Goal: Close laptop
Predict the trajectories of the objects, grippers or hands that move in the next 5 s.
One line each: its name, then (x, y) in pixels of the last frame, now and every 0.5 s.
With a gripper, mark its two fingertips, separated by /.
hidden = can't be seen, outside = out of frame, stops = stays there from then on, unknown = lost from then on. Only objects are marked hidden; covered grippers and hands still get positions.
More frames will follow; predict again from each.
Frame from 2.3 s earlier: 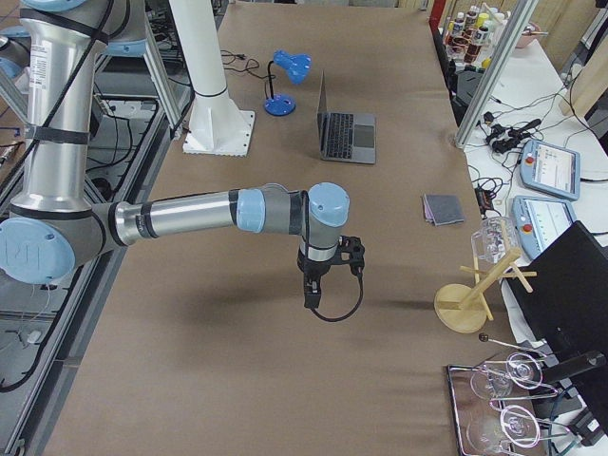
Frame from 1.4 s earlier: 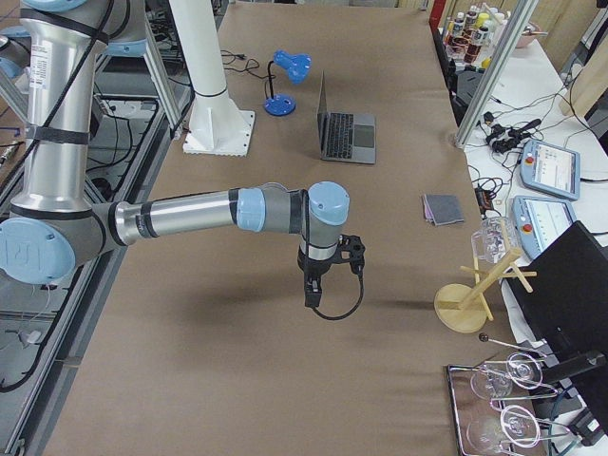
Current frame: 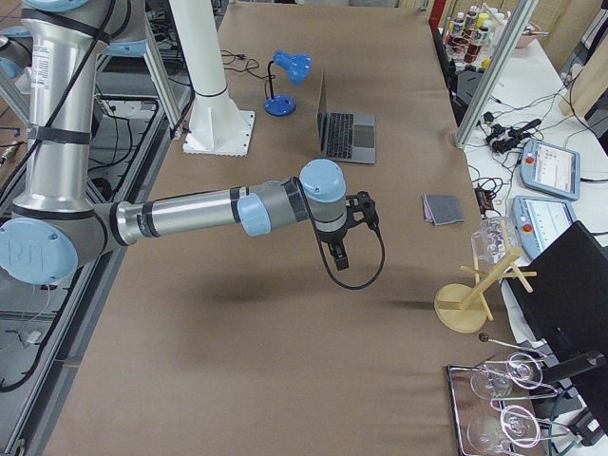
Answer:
left gripper: (340, 270)/(346, 268) (333, 245)/(338, 244) (318, 217)/(324, 217) (303, 188)/(309, 188) (289, 160)/(294, 160) (282, 147)/(287, 147) (278, 137)/(283, 137) (279, 131)/(284, 131) (281, 125)/(286, 125) (288, 121)/(292, 121) (295, 119)/(300, 119)
right gripper: outside (352, 15)/(355, 15) (344, 24)/(347, 24) (334, 33)/(337, 33) (324, 43)/(327, 43) (316, 51)/(319, 51) (312, 58)/(315, 58) (313, 62)/(315, 62) (313, 67)/(316, 67) stops

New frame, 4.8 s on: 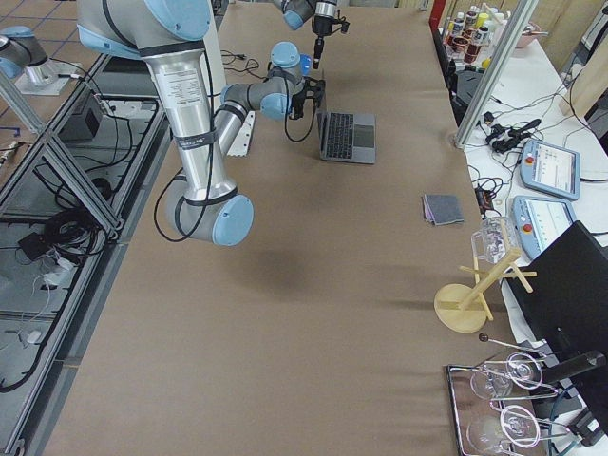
left gripper: (293, 119)/(297, 119) (299, 120)/(304, 120) (305, 120)/(310, 120) (311, 122)/(316, 122) (317, 124)/(322, 124) (323, 125)/(328, 125) (334, 128)/(339, 128) (343, 131)/(348, 131) (349, 136)/(353, 136) (354, 140)/(359, 140) (358, 145)/(363, 145)
right gripper: (313, 69)/(316, 69) (313, 71)/(316, 71) (313, 72)/(316, 72) (318, 74)/(321, 74) (325, 77)/(328, 77) (332, 80)/(335, 80) (341, 82)/(344, 82) (349, 86)/(352, 86) (356, 92)/(359, 92) (361, 99)/(364, 99) (362, 107)/(365, 107)

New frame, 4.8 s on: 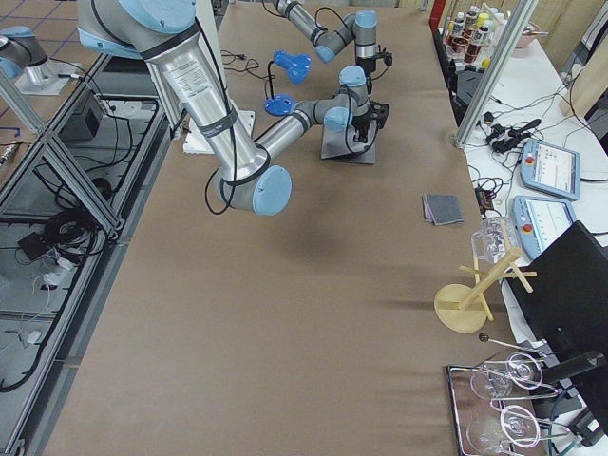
left gripper: (358, 142)/(363, 142) (359, 151)/(364, 151) (362, 156)/(367, 156) (367, 159)/(372, 159) (369, 183)/(374, 183) (360, 249)/(365, 249) (332, 283)/(337, 284) (304, 318)/(310, 319) (278, 351)/(285, 352) stops
right gripper: (363, 104)/(366, 104) (360, 114)/(362, 114) (359, 106)/(362, 106) (361, 87)/(364, 87) (361, 59)/(364, 59) (356, 21)/(359, 21) outside outside outside outside outside

